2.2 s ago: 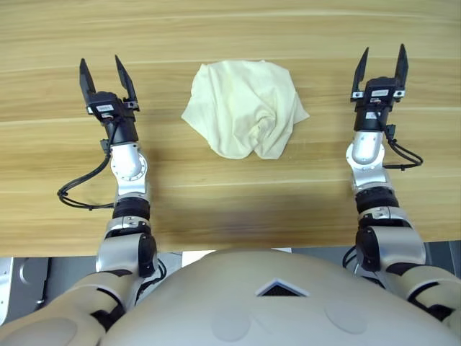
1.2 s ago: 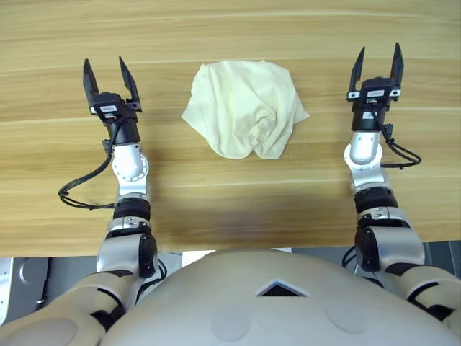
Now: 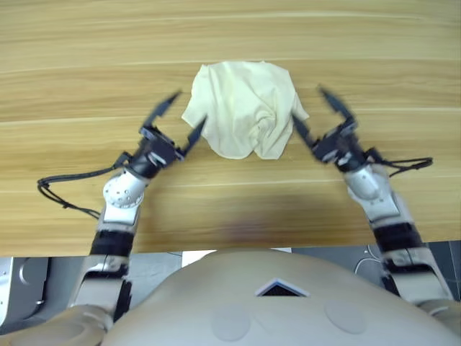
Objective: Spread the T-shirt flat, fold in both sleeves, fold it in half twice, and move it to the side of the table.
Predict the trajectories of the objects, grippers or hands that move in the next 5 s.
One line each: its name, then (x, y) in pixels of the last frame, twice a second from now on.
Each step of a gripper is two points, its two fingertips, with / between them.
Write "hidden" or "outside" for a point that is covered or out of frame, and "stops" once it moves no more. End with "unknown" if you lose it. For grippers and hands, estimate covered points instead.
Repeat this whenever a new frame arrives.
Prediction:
pale yellow T-shirt: (244, 107) (244, 107) (244, 107) (244, 107) (244, 106) (244, 105) (244, 103) (243, 100) (245, 94) (251, 76) (260, 50)
left gripper: (181, 92)/(207, 116) (199, 111)/(211, 134) (207, 130)/(210, 154) (210, 127)/(213, 151) (213, 124)/(216, 149) (213, 118)/(218, 143) (215, 118)/(218, 136) (211, 121)/(209, 128) (178, 97)/(178, 101) (165, 76)/(167, 79) (165, 65)/(168, 68)
right gripper: (319, 87)/(292, 114) (292, 113)/(279, 138) (273, 130)/(271, 155) (280, 127)/(276, 151) (287, 123)/(281, 148) (292, 120)/(283, 145) (291, 120)/(284, 142) (291, 121)/(288, 134) (313, 99)/(312, 106) (338, 66)/(336, 70) (355, 33)/(351, 35)

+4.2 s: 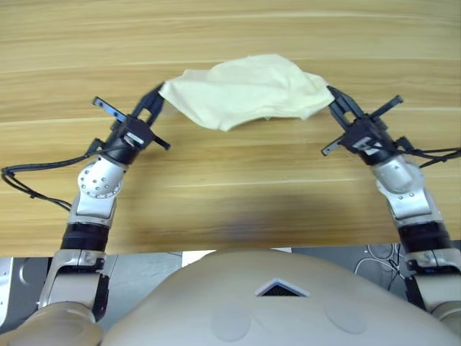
pale yellow T-shirt: (246, 91) (255, 66) (263, 40) (257, 66) (254, 98) (254, 107) (254, 107) (254, 106) (251, 109) (243, 113) (239, 114)
left gripper: (164, 82)/(166, 86) (165, 72)/(167, 75) (165, 61)/(168, 64) (184, 105)/(185, 107) (180, 148)/(181, 156) (185, 147)/(192, 167) (225, 131)/(228, 153) (245, 133)/(247, 156) (228, 126)/(233, 150) (211, 107)/(223, 134) (164, 63)/(190, 92)
right gripper: (328, 86)/(326, 92) (345, 53)/(342, 56) (362, 20)/(357, 21) (341, 84)/(338, 87) (333, 141)/(334, 150) (317, 156)/(317, 173) (313, 137)/(313, 159) (337, 108)/(328, 135) (359, 106)/(339, 127) (327, 91)/(312, 112) (308, 77)/(296, 97)

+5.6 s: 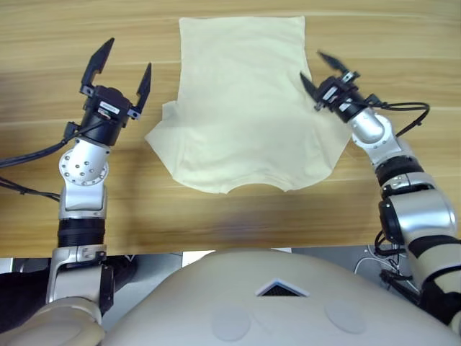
pale yellow T-shirt: (245, 109) (246, 110) (247, 110) (247, 110) (247, 110) (247, 110) (247, 110) (250, 108) (254, 107) stops
left gripper: (113, 37)/(151, 63) (128, 132)/(148, 156) (153, 133)/(159, 154) (155, 121)/(160, 144) (156, 114)/(158, 137) (161, 126)/(160, 135) (161, 128)/(160, 133) (174, 115)/(172, 120) (212, 123)/(209, 128) (218, 116)/(217, 126) (214, 112)/(216, 127)
right gripper: (318, 51)/(300, 72) (296, 37)/(273, 63) (331, 9)/(303, 37) (343, 16)/(314, 43) (343, 23)/(316, 48) (345, 27)/(318, 51) (346, 28)/(319, 52) (347, 30)/(319, 54) (346, 33)/(318, 56) (342, 38)/(315, 61) (344, 41)/(318, 64)

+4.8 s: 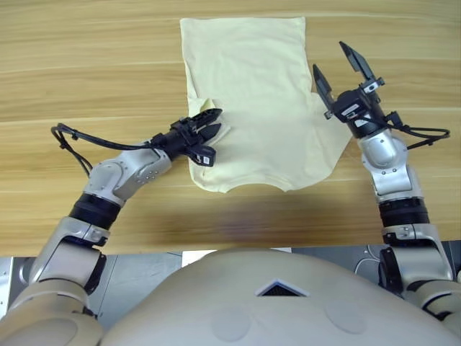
left gripper: (223, 110)/(221, 124) (201, 114)/(208, 132) (194, 126)/(208, 146) (215, 150)/(223, 170) (215, 142)/(228, 166) (163, 81)/(194, 110) (162, 76)/(194, 102) (168, 82)/(198, 107) (175, 87)/(201, 113) (181, 92)/(205, 118) (176, 96)/(197, 122)
right gripper: (340, 41)/(314, 64) (350, 41)/(324, 63) (370, 37)/(340, 58) (375, 35)/(345, 56) (445, 68)/(414, 89) (366, 127)/(358, 143) (346, 110)/(344, 130) (339, 105)/(337, 121) (331, 100)/(331, 111) (323, 96)/(325, 102) (326, 95)/(320, 108)

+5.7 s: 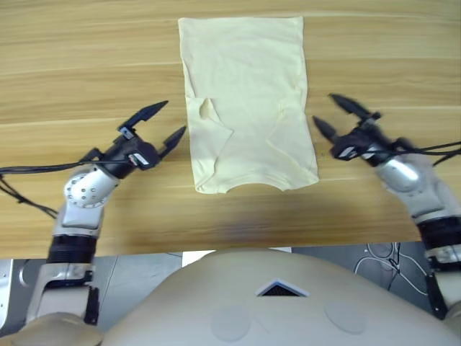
left gripper: (169, 101)/(187, 126) (183, 164)/(185, 193) (195, 149)/(195, 176) (202, 152)/(202, 180) (205, 157)/(204, 177) (207, 161)/(205, 173) (207, 167)/(205, 177) (207, 175)/(205, 187) (207, 182)/(205, 196) (210, 186)/(208, 197) (215, 187)/(212, 192)
right gripper: (329, 94)/(313, 116) (330, 161)/(328, 180) (312, 156)/(313, 178) (305, 155)/(307, 177) (304, 153)/(306, 175) (302, 152)/(304, 173) stops

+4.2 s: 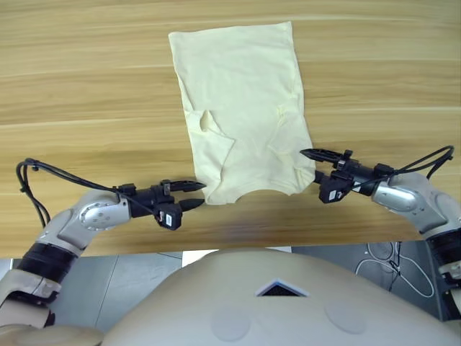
pale yellow T-shirt: (243, 111) (243, 111) (243, 111) (243, 111) (239, 113) (235, 117) (236, 93) (236, 74) (235, 69) (232, 74) (250, 96)
left gripper: (207, 185)/(205, 200) (212, 186)/(210, 195) (214, 186)/(212, 191) (213, 186)/(211, 190) (199, 182)/(196, 187) (186, 157)/(185, 162) (190, 84)/(192, 89) (184, 53)/(186, 59) (167, 29)/(174, 43) (106, 34)/(111, 51) (100, 25)/(110, 36)
right gripper: (300, 151)/(304, 173) (300, 151)/(304, 173) (302, 158)/(305, 175) (306, 174)/(309, 180) (303, 171)/(306, 177) (305, 149)/(306, 155) (304, 51)/(302, 57) (298, 15)/(296, 19) (296, 0)/(289, 14) (228, 61)/(227, 77) (248, 128)/(249, 142)

